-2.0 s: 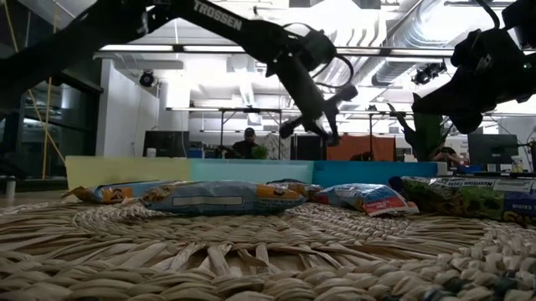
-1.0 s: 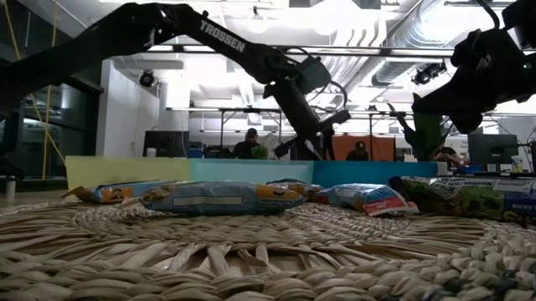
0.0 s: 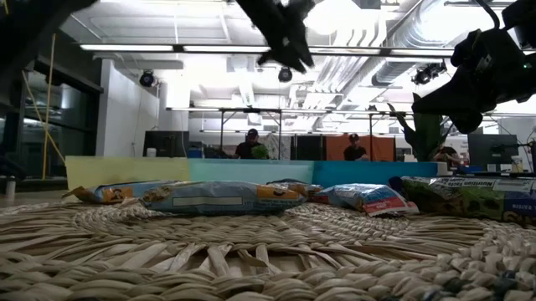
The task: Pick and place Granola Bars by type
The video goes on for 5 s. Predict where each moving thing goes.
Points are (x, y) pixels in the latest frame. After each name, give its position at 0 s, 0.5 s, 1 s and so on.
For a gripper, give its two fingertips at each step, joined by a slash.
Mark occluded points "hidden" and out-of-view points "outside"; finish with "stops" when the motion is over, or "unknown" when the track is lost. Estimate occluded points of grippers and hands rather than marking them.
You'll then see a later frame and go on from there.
robot's left gripper: (301, 59)/(308, 53) (243, 16)/(245, 8) outside outside outside outside outside outside outside outside outside

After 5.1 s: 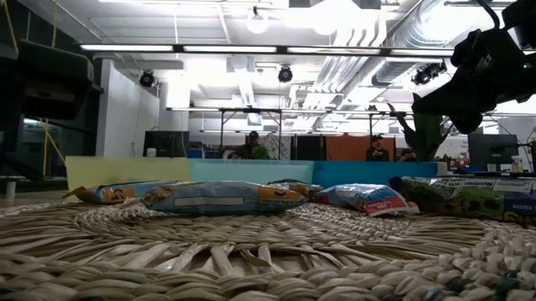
light blue and orange Quaker granola bar: (126, 192) (126, 192) (115, 193) stops
light blue Quaker granola bar with white label: (223, 198) (223, 198) (211, 199) (206, 199) stops
blue and white granola bar: hidden hidden hidden hidden hidden hidden hidden hidden hidden (348, 64) (343, 102)
robot's left gripper: outside outside outside outside outside outside outside outside outside (344, 30)/(347, 27) (330, 107)/(333, 106)

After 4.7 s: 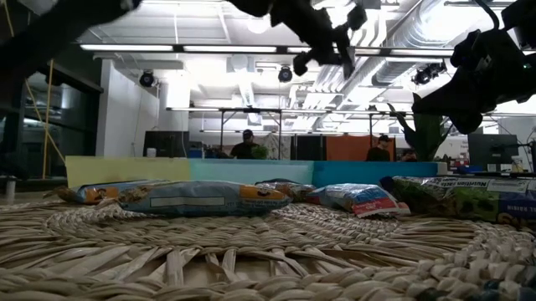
blue and white granola bar: (348, 64) (339, 127) (343, 149) hidden hidden hidden hidden hidden hidden hidden hidden
robot's left gripper: (345, 57)/(348, 55) (332, 131)/(335, 130) (342, 145)/(345, 144) (341, 144)/(355, 138) (347, 99)/(359, 92) (327, 34)/(335, 26) outside (213, 2)/outside (143, 79)/(155, 72) (116, 121)/(133, 114) (121, 146)/(136, 139)

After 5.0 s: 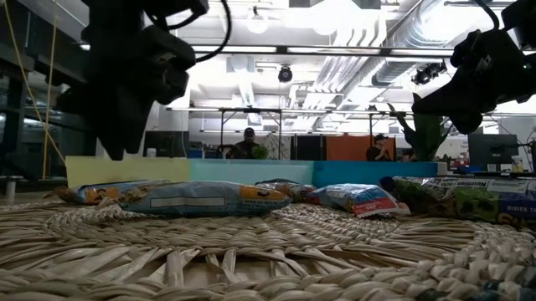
light blue and orange Quaker granola bar: (111, 193) (111, 193) (111, 193) (111, 193) (112, 194) (141, 149) (170, 104) hidden hidden hidden (246, 44)
robot's left gripper: (121, 146)/(136, 139) (123, 149)/(143, 142) (125, 164)/(147, 159) (116, 191)/(137, 189) (118, 191)/(135, 190) (117, 184)/(126, 183) (208, 59)/(212, 48) outside outside outside (247, 42)/(251, 35)

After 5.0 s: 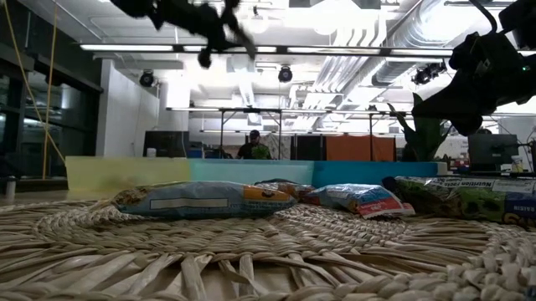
light blue and orange Quaker granola bar: (246, 44) (236, 120) (227, 155) (225, 170) (223, 186) hidden hidden hidden hidden hidden hidden
robot's left gripper: (247, 42)/(251, 35) (234, 119)/(241, 117) (223, 158)/(231, 158) (221, 163)/(229, 163) (216, 163)/(232, 164) (238, 102)/(253, 97) (238, 29)/(247, 15) outside outside outside outside

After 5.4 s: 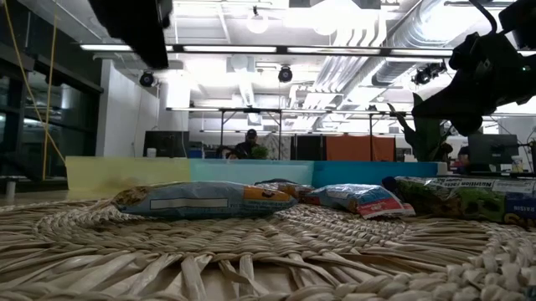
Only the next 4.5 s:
light blue Quaker granola bar with white label: (202, 201) (202, 201) (202, 201) (201, 201) (199, 201) (212, 120) (225, 39) hidden hidden hidden
robot's left gripper: (169, 50)/(161, 5) (177, 126)/(173, 108) (190, 158)/(187, 148) (195, 187)/(192, 184) (190, 193)/(188, 192) (190, 177)/(189, 175) (235, 50)/(236, 42) outside outside outside

